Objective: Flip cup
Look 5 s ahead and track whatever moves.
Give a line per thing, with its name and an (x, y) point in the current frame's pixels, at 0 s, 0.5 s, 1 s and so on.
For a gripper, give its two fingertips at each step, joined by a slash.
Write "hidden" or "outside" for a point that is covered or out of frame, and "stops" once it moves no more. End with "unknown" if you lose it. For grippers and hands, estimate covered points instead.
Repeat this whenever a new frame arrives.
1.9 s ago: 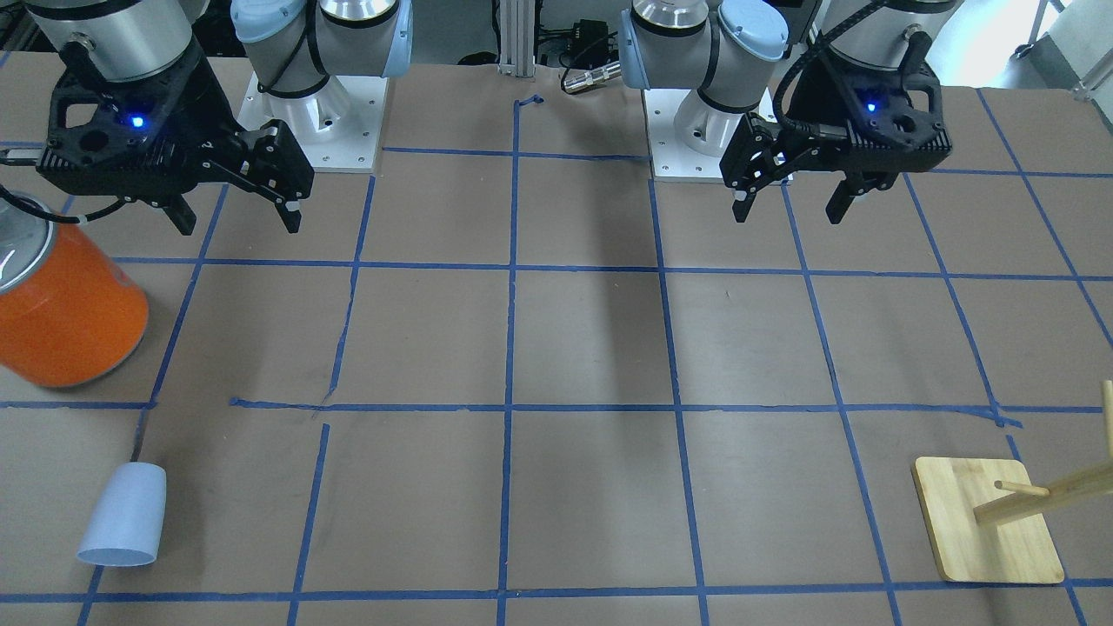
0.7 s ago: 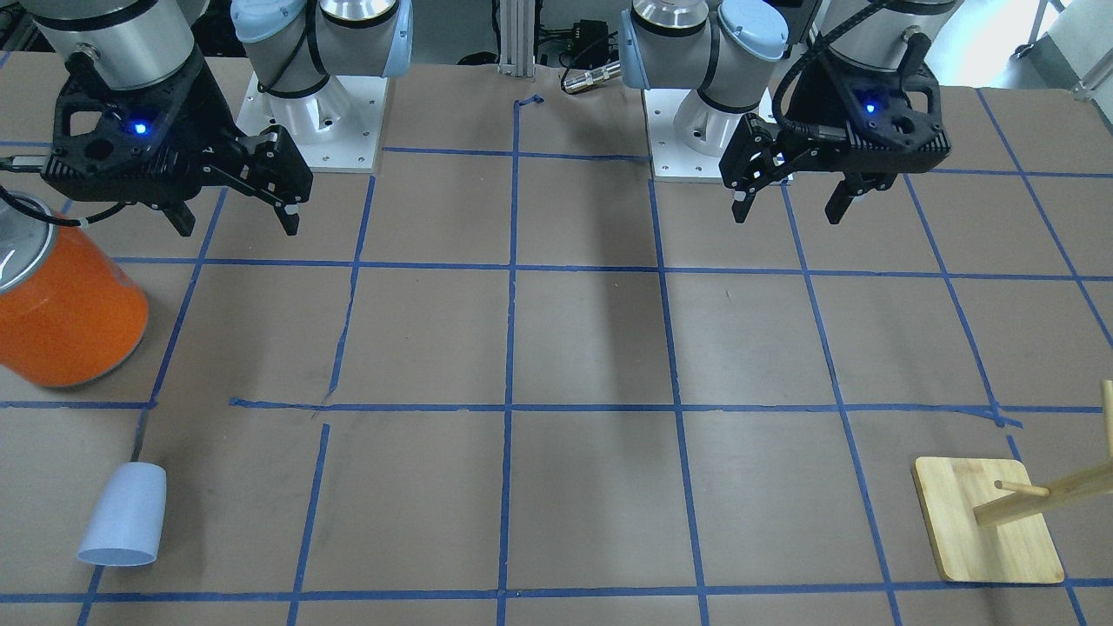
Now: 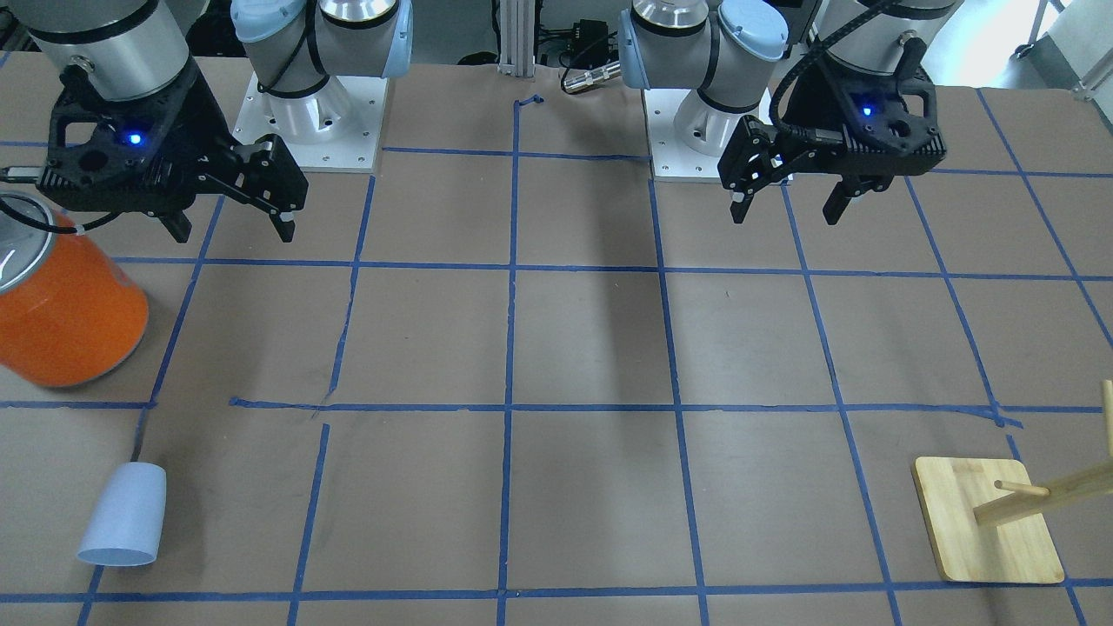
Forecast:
light blue cup: (125, 516) (125, 516) (125, 516) (127, 516) (135, 516) (160, 513) (271, 495) (476, 460) (534, 435) (550, 423) (550, 423)
robot's right gripper: (286, 237)/(190, 238) (231, 342)/(140, 339) (178, 453)/(96, 449) (166, 493)/(90, 489) (175, 506)/(108, 505) (174, 506)/(115, 507) (305, 475)/(246, 499) (480, 425)/(444, 470) (531, 412)/(527, 462) (539, 403)/(543, 451) (537, 400)/(540, 452)

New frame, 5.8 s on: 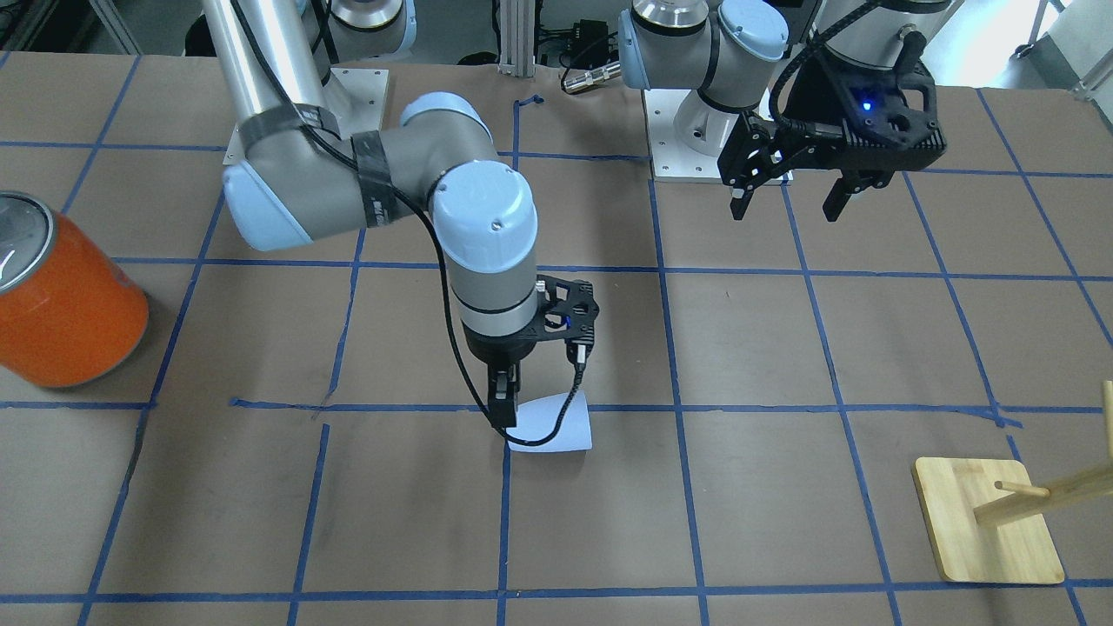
robot's left gripper: (823, 217)/(738, 216) (810, 219)/(727, 214) (754, 251)/(681, 236) (694, 333)/(639, 309) (638, 388)/(599, 366) (617, 418)/(586, 399) (611, 422)/(581, 405) (584, 417)/(557, 401) (567, 414)/(546, 402) (548, 410)/(546, 409) (557, 423)/(554, 423)
robot's right gripper: (512, 352)/(509, 416) (411, 288)/(381, 357) (341, 235)/(272, 291) (327, 214)/(233, 232) (300, 218)/(204, 219) (301, 218)/(206, 220) (303, 218)/(208, 221) (303, 218)/(208, 221) (305, 219)/(210, 221) stops

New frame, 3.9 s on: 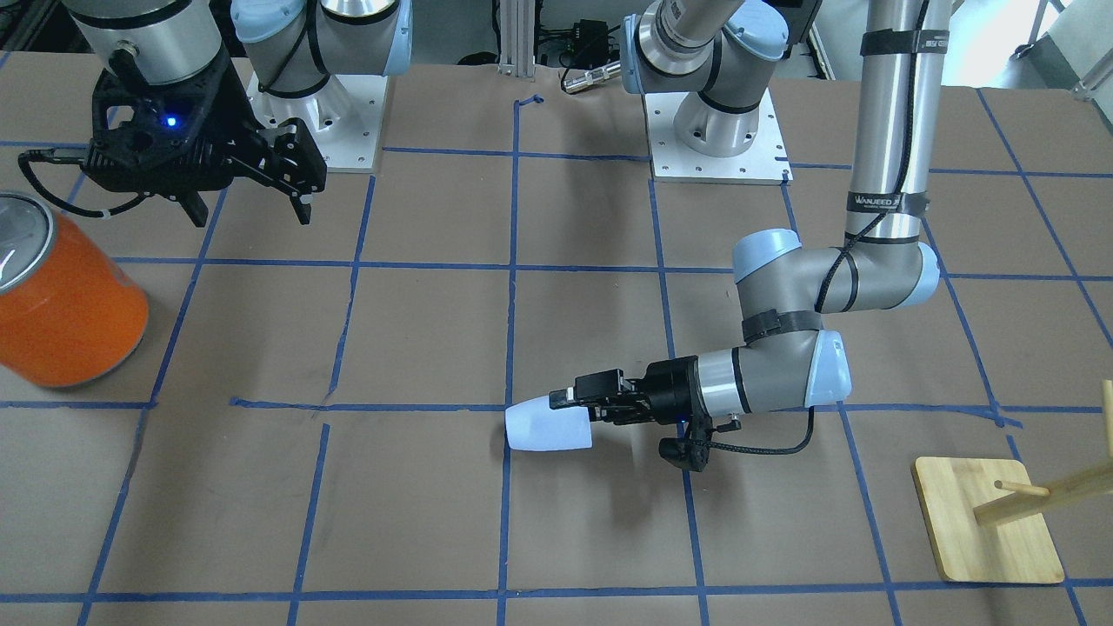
light blue cup: (550, 423) (557, 426) (564, 430) (628, 444) (746, 470) (795, 487) (795, 498) (795, 508) stops
robot's left gripper: (572, 415)/(548, 400) (550, 411)/(547, 409) (551, 416)/(549, 416) (592, 430)/(589, 430) (724, 448)/(721, 448) (780, 490)/(777, 490) (779, 500)/(776, 500) (773, 499)/(766, 499) (800, 484)/(745, 488) (813, 400)/(741, 402) (789, 295)/(704, 291)

